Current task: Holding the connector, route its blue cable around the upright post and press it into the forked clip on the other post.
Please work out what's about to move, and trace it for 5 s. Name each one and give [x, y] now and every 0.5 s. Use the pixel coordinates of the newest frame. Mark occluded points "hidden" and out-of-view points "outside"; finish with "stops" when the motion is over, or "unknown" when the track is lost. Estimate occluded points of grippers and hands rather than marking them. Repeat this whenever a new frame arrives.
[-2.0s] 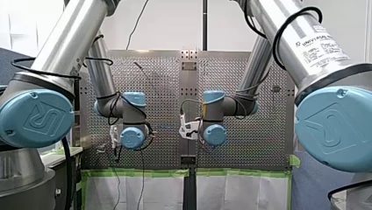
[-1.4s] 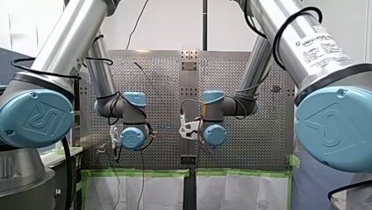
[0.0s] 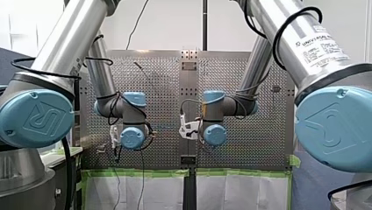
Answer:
robot's left gripper: [146, 128] [146, 128] [146, 128] [146, 128] [146, 128] [146, 128] [146, 128] [146, 128] [146, 128] [146, 128] [142, 135]
robot's right gripper: [199, 124] [199, 124] [199, 124] [199, 124] [199, 124] [199, 124] [199, 124] [199, 124] [200, 124] [200, 124] [200, 138]

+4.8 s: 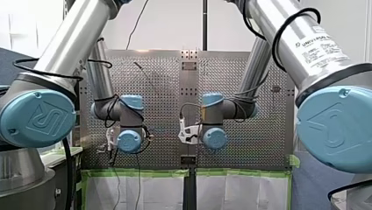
blue cable with connector: [140, 157] [138, 159] [136, 160] [134, 153] [133, 146] [132, 139] [129, 134] [127, 129] [127, 127] [127, 126] [128, 124]
robot's left gripper: [143, 131] [141, 139] [139, 136] [134, 130] [138, 116] [136, 100] [132, 79] [125, 59] [120, 46] [118, 48] [118, 49]
robot's right gripper: [199, 127] [201, 141] [202, 137] [202, 120] [197, 101] [193, 80] [190, 75] [184, 73] [181, 61] [180, 55] [181, 47]

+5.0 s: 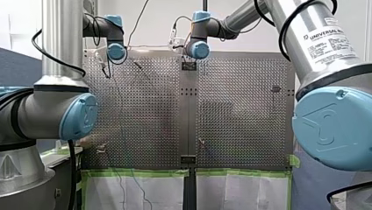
blue cable with connector: [128, 124] [129, 125] [130, 126] [131, 128] [131, 128] [133, 129] [134, 129] [137, 129] [139, 129] [142, 129] [145, 127]
robot's left gripper: [118, 49] [117, 56] [118, 61] [121, 66] [123, 71] [125, 74] [127, 75] [129, 80] stops
robot's right gripper: [181, 47] [181, 43] [183, 52] [185, 56] [185, 60] [184, 70] [182, 80] [184, 91] [190, 99] [198, 110] [209, 130]

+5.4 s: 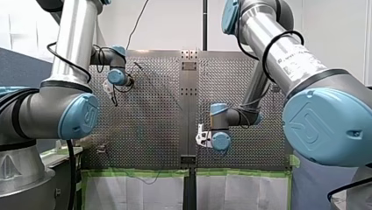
blue cable with connector: [146, 125] [148, 125] [150, 124] [152, 124] [154, 126] [156, 129] [155, 128] [154, 127] [154, 126] [153, 124] [153, 123]
robot's right gripper: [217, 137] [232, 157] [240, 168] [248, 174] [246, 189] [249, 208] [247, 203] [249, 195] [243, 177] [238, 159] [237, 141]

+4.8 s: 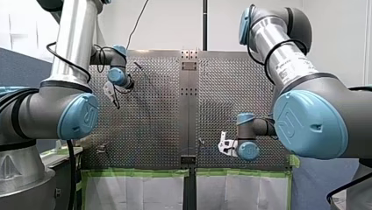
robot's left gripper: [130, 85] [127, 84] [129, 79] [114, 70] [109, 58] [109, 51] [113, 51] [117, 51] [118, 54] [118, 57] [119, 57]
robot's right gripper: [237, 148] [236, 129] [236, 120] [240, 124] [243, 135] [239, 149] [235, 149] stops

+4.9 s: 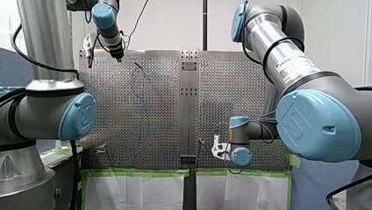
robot's left gripper: [119, 57] [120, 57] [123, 62] [130, 77] [138, 76] [146, 77] [145, 72] [147, 68] [147, 66] [146, 79] [142, 81]
robot's right gripper: [233, 148] [233, 148] [233, 148] [232, 147] [230, 147] [228, 147] [227, 148] stops

